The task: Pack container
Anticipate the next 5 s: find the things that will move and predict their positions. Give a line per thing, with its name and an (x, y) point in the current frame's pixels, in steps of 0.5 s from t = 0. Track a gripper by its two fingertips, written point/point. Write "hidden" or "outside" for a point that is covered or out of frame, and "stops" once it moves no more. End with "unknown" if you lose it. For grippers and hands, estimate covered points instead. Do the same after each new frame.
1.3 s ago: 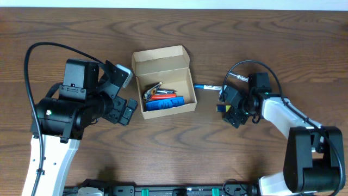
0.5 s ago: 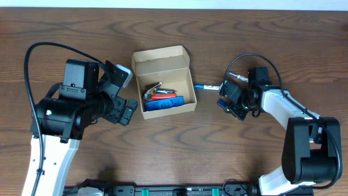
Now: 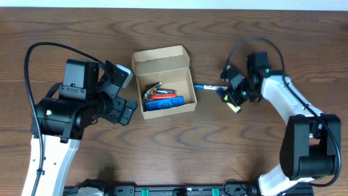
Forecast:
yellow highlighter with dark cap: (229, 101) (213, 97) (198, 93) (185, 91) stops
robot's right gripper: (225, 100)/(228, 98) (196, 66)/(200, 64) (178, 76)/(183, 75) (182, 83)/(186, 82) (178, 83)/(189, 82) (174, 70)/(203, 63) (209, 66)/(239, 59) (246, 70)/(272, 62) (239, 78)/(259, 69) (235, 79)/(250, 71) (238, 76)/(245, 72)

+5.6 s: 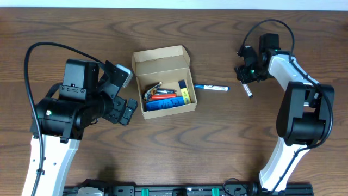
white marker with black cap: (244, 83) (237, 65) (192, 75) (176, 82) hidden hidden hidden (163, 81) stops
robot's right gripper: (241, 77)/(242, 77) (235, 51)/(237, 51) (180, 71)/(181, 70) (165, 85)/(165, 83) (161, 82)/(161, 81) (154, 91)/(153, 83) (155, 86)/(155, 74) (197, 86)/(202, 68) (224, 85)/(233, 68) (215, 91)/(222, 77) (213, 93)/(219, 79)

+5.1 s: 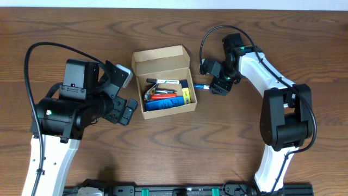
white marker with blue cap: (212, 87) (212, 87) (211, 87) (196, 90) (180, 92) (165, 95) (165, 102) stops
robot's left gripper: (112, 85)/(138, 101) (112, 85)/(138, 101) (112, 85)/(138, 101) (112, 85)/(138, 101) (112, 85)/(138, 101) (112, 85)/(138, 101) (112, 85)/(138, 101) (112, 85)/(138, 101) (112, 85)/(138, 101) (113, 74)/(139, 90) (97, 60)/(122, 61)
robot's right gripper: (212, 92)/(218, 79) (213, 92)/(216, 84) (214, 88)/(214, 87) (218, 80)/(218, 79) (189, 66)/(189, 66) (170, 95)/(170, 95) (170, 105)/(168, 92) (170, 95)/(171, 78) (199, 85)/(199, 85) (210, 73)/(210, 73) (206, 64)/(206, 64)

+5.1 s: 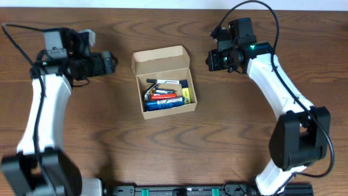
cardboard box with hinged lid: (164, 82) (164, 78) (165, 74) (165, 71) (167, 72) (167, 81) (166, 91) stops
robot's left gripper: (95, 58)/(117, 56) (126, 69)/(126, 69) (143, 57)/(143, 57) (145, 55)/(145, 55) (144, 47)/(145, 47) (141, 35)/(142, 35) (141, 73)/(141, 73) (137, 79)/(137, 79) (143, 97)/(144, 97) (142, 100)/(143, 100) (129, 122)/(129, 123)
robot's right gripper: (207, 60)/(207, 60) (197, 55)/(197, 55) (188, 58)/(188, 58) (187, 49)/(187, 49) (184, 45)/(184, 45) (188, 44)/(188, 44) (187, 80)/(187, 80) (193, 87)/(193, 87) (189, 110)/(189, 110) (188, 109)/(188, 109) (213, 122)/(213, 122)

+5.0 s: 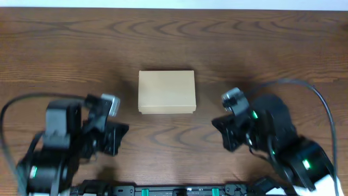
robot's left gripper: (129, 122)/(129, 123) (111, 139)/(138, 153) (111, 139)/(137, 154) (103, 120)/(132, 133) (113, 116)/(138, 126) stops
robot's right gripper: (213, 122)/(213, 122) (215, 148)/(239, 135) (216, 149)/(240, 137) (216, 149)/(240, 137) (216, 149)/(240, 137) (216, 149)/(240, 137) (217, 153)/(242, 141) (215, 133)/(241, 124) (214, 136)/(239, 127) (210, 140)/(234, 129) (210, 140)/(234, 129)

